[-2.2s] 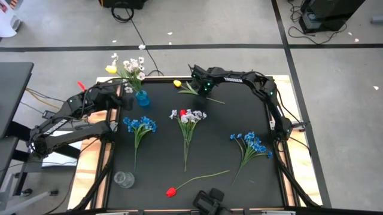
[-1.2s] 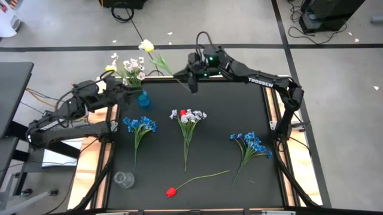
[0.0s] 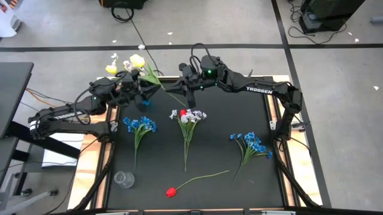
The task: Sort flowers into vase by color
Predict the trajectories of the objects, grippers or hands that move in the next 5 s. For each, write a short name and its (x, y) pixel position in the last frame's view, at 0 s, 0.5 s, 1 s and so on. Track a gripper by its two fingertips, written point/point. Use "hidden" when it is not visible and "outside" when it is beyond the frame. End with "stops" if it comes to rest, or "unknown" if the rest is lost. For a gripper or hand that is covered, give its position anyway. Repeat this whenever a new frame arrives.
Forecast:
yellow tulip: (154, 78) (145, 78) (137, 78) (130, 77) (129, 76) (130, 77) stops
left gripper: (159, 88)/(160, 85) (150, 88)/(151, 85) (140, 87)/(141, 84) (132, 85)/(133, 82) (131, 83)/(132, 80) (134, 87)/(135, 84) (140, 93)/(137, 86) (139, 99)/(137, 90) (130, 109)/(132, 99) (130, 123)/(135, 113) (145, 132)/(149, 123)
right gripper: (165, 91)/(166, 89) (169, 89)/(170, 85) (172, 86)/(175, 81) (176, 83)/(179, 77) (177, 80)/(180, 75) (179, 80)/(180, 75) (181, 82)/(182, 77) (182, 85)/(185, 79) (183, 90)/(186, 84) (184, 104)/(186, 98) (188, 121)/(189, 113)

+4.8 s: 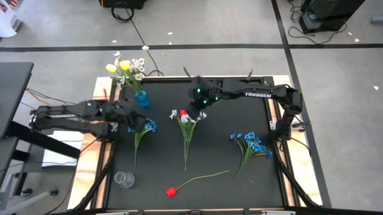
white flower bunch: (188, 128) (188, 128) (188, 128) (188, 128) (187, 127) (181, 118) (170, 104) (166, 98) (165, 97) (152, 89) (127, 76)
left gripper: (140, 131)/(145, 122) (152, 133)/(155, 125) (155, 135)/(157, 126) (153, 139)/(156, 131) (152, 142)/(156, 134) (156, 139)/(159, 131) (165, 130)/(165, 122) (170, 115)/(166, 108) (173, 112)/(169, 106) (161, 102)/(159, 100) (136, 88)/(133, 86)
right gripper: (186, 116)/(188, 109) (190, 129)/(190, 121) (193, 133)/(193, 125) (189, 136)/(190, 129) (186, 136)/(187, 131) (182, 126)/(183, 123) (172, 110)/(172, 107) (168, 105)/(169, 102) (169, 103)/(169, 100) (172, 101)/(172, 94) (175, 92)/(175, 87)

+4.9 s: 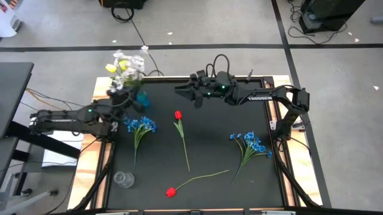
white flower bunch: (128, 76) (123, 76) (121, 81) (121, 79) (120, 77) (121, 77) (125, 79) (128, 82) (129, 86) stops
left gripper: (138, 88)/(135, 86) (129, 87)/(126, 85) (130, 90)/(127, 88) (129, 92)/(126, 90) (128, 94)/(125, 92) (128, 95)/(126, 93) (132, 94)/(130, 91) (137, 96)/(133, 90) (133, 112)/(132, 100) (127, 125)/(131, 114) (136, 134)/(140, 123)
right gripper: (175, 92)/(175, 87) (175, 91)/(175, 87) (177, 90)/(177, 84) (178, 89)/(178, 83) (179, 88)/(179, 82) (179, 87)/(179, 82) (179, 88)/(179, 82) (180, 91)/(181, 86) (185, 107)/(187, 102) (188, 122)/(189, 116) (182, 129)/(183, 124)

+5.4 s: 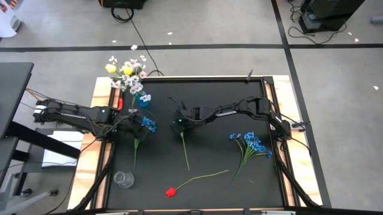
red tulip with leaves: (181, 135) (187, 133) (175, 113) (171, 105) (169, 105) (169, 107) (152, 123) (130, 142) (108, 155) (102, 159) (105, 164)
left gripper: (142, 140)/(147, 130) (144, 140)/(148, 130) (161, 129)/(160, 120) (172, 116)/(166, 108) (175, 112)/(169, 107) (173, 116)/(171, 114) (152, 130)/(151, 128) (126, 146)/(126, 143) (105, 157)/(105, 154) (101, 162)/(101, 159) (104, 167)/(104, 164)
right gripper: (177, 134)/(179, 130) (180, 129)/(181, 127) (170, 106)/(171, 103) (165, 97)/(166, 94) (165, 99)/(165, 97) (166, 104)/(169, 98) (172, 95)/(175, 88) (179, 83)/(183, 76) (183, 75)/(188, 68) (185, 71)/(190, 66) (185, 70)/(190, 65)

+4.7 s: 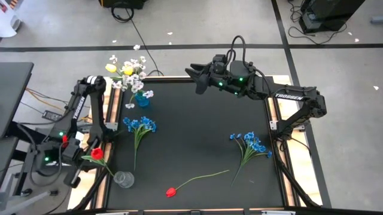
red tulip with leaves: (101, 161) (107, 165) (108, 166) (116, 174) (120, 176) stops
blue flower bunch: (249, 152) (249, 152) (249, 152) (249, 152) (249, 152) (249, 152) (248, 152) (241, 149) (219, 132) (205, 124) (194, 118)
left gripper: (100, 164)/(101, 161) (107, 170)/(107, 167) (108, 172)/(109, 165) (114, 159)/(115, 149) (121, 129)/(122, 120) (128, 114)/(129, 106) (147, 115)/(147, 109) (164, 120)/(162, 114) (169, 124)/(167, 118) (173, 123)/(171, 119) (177, 122)/(175, 118)
right gripper: (185, 70)/(190, 65) (184, 70)/(190, 66) (182, 82)/(186, 75) (195, 104)/(200, 97) (210, 132)/(214, 126) (230, 158)/(236, 154) (240, 165)/(244, 163) (239, 160)/(241, 158) (220, 144)/(221, 141) (207, 135)/(207, 132) (195, 130)/(196, 127)

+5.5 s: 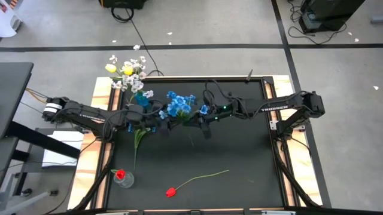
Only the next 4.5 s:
blue flower bunch: (183, 113) (150, 122) (118, 130) (106, 147) (102, 161) (105, 168) (108, 175) (110, 178) (105, 181) (99, 184)
left gripper: (182, 121)/(180, 118) (152, 129)/(152, 126) (123, 137)/(123, 134) (109, 149)/(111, 147) (104, 159)/(107, 157) (105, 162)/(108, 160) (106, 165)/(109, 164) (104, 168)/(113, 163) (99, 170)/(112, 164) (93, 172)/(108, 167)
right gripper: (184, 124)/(185, 121) (185, 120)/(186, 115) (186, 116)/(188, 109) (185, 114)/(188, 109) (185, 115)/(189, 111) (186, 120)/(189, 116) (187, 125)/(190, 121) stops

